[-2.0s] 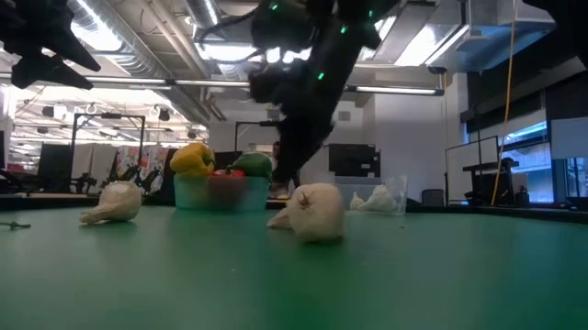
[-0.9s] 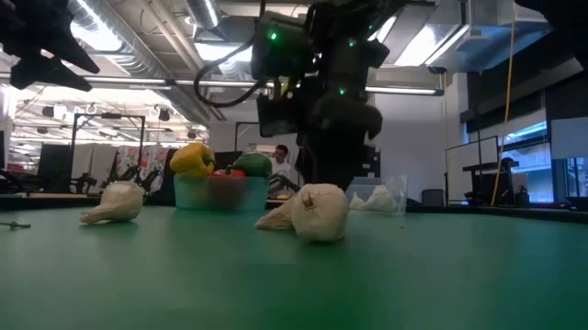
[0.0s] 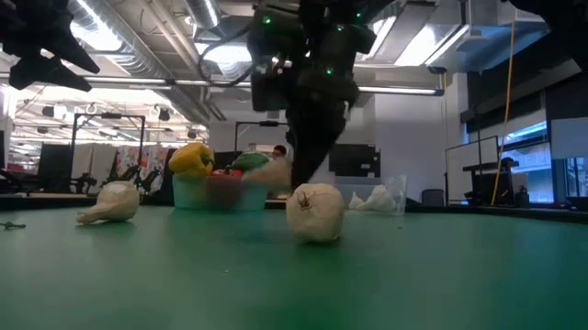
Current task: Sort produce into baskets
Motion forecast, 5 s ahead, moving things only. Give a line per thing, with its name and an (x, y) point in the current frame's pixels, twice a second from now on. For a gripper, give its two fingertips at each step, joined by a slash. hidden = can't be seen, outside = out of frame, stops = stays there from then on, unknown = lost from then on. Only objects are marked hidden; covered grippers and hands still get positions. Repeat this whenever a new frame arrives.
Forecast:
garlic bulb: (277, 174) (318, 120) (331, 151) (345, 183) (348, 200) stops
garlic bulb: (315, 213) (315, 213) (315, 213) (315, 213) (315, 213) (315, 213) (315, 213) (314, 212) (313, 212) (301, 166) (323, 141)
robot's right gripper: (296, 192)/(295, 194) (326, 131)/(327, 133) (353, 140)/(356, 141) (352, 154)/(359, 155) (337, 135)/(348, 143) (289, 38)/(284, 66) (322, 88)/(294, 111) (328, 190)/(290, 198) (314, 235)/(289, 234) (295, 182)/(286, 189) (305, 134)/(306, 137)

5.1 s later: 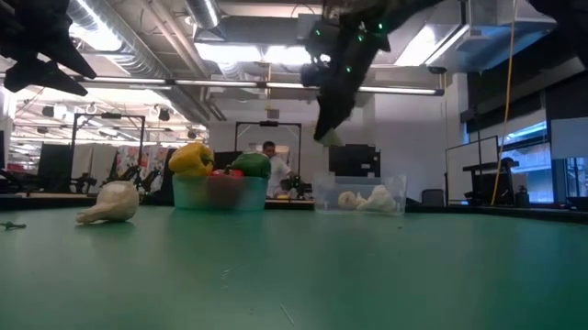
garlic bulb: (329, 138) (339, 151) (336, 179) (334, 197) stops
garlic bulb: (113, 203) (113, 203) (113, 203) (113, 203) (113, 203) (113, 203) (113, 203) (116, 203) (126, 202) (136, 178) (213, 134)
robot's right gripper: (312, 136)/(314, 138) (323, 149)/(328, 151) (330, 160)/(339, 162) (276, 108)/(283, 125) (174, 58)/(181, 72) (110, 90)/(123, 102) (98, 157)/(113, 162) (93, 206)/(110, 209) (105, 217)/(116, 219) (111, 170)/(118, 174) (195, 133)/(196, 140)

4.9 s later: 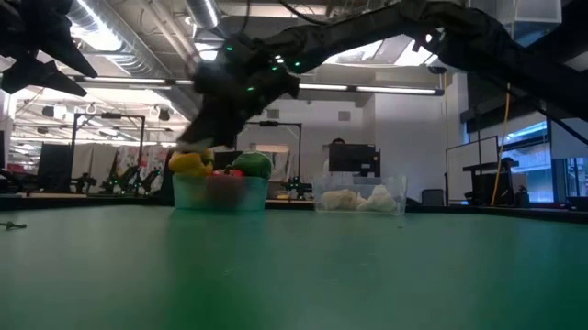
garlic bulb: (196, 140) (280, 110) (334, 134) (346, 160) (338, 178) (330, 195) stops
robot's left gripper: (86, 94)/(96, 78) (87, 93)/(96, 78) (87, 93)/(96, 78) (88, 93)/(96, 78) (88, 93)/(96, 78) (88, 93)/(96, 78) (89, 92)/(98, 76) (100, 78)/(108, 60) (120, 38)/(122, 16) (114, 1)/outside (111, 0)/outside
robot's right gripper: (174, 137)/(176, 143) (266, 111)/(266, 117) (324, 134)/(325, 139) (337, 163)/(341, 165) (332, 169)/(338, 171) (331, 163)/(341, 164) (334, 38)/(338, 50) outside outside outside (445, 16)/(436, 43)

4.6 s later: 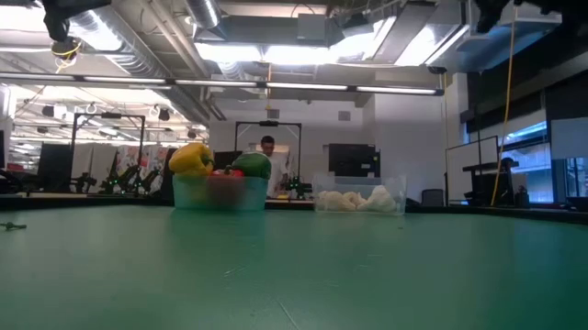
robot's left gripper: outside (111, 4)/outside (111, 14)/outside (111, 9)/outside (110, 12)/outside (119, 46)/(115, 28) (131, 69)/(129, 51) (130, 91)/(130, 75) (123, 67)/(102, 38) (90, 42)/(44, 6) (136, 67)/(112, 43)
robot's right gripper: outside (438, 35)/(433, 60) (440, 36)/(431, 67) outside outside outside/(467, 22) (483, 17)/(461, 48) (476, 40)/(455, 69) (476, 37)/(455, 66) (467, 55)/(451, 82) (462, 79)/(450, 102)

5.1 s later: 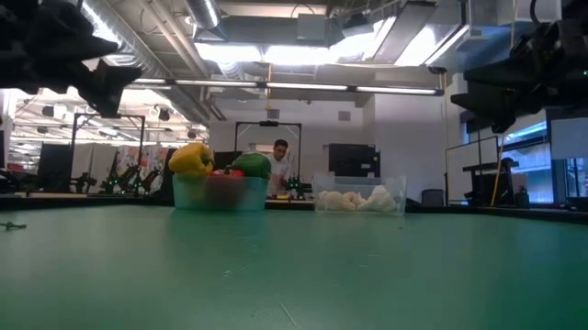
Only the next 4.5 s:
robot's left gripper: (140, 72)/(117, 49) (152, 82)/(136, 63) stops

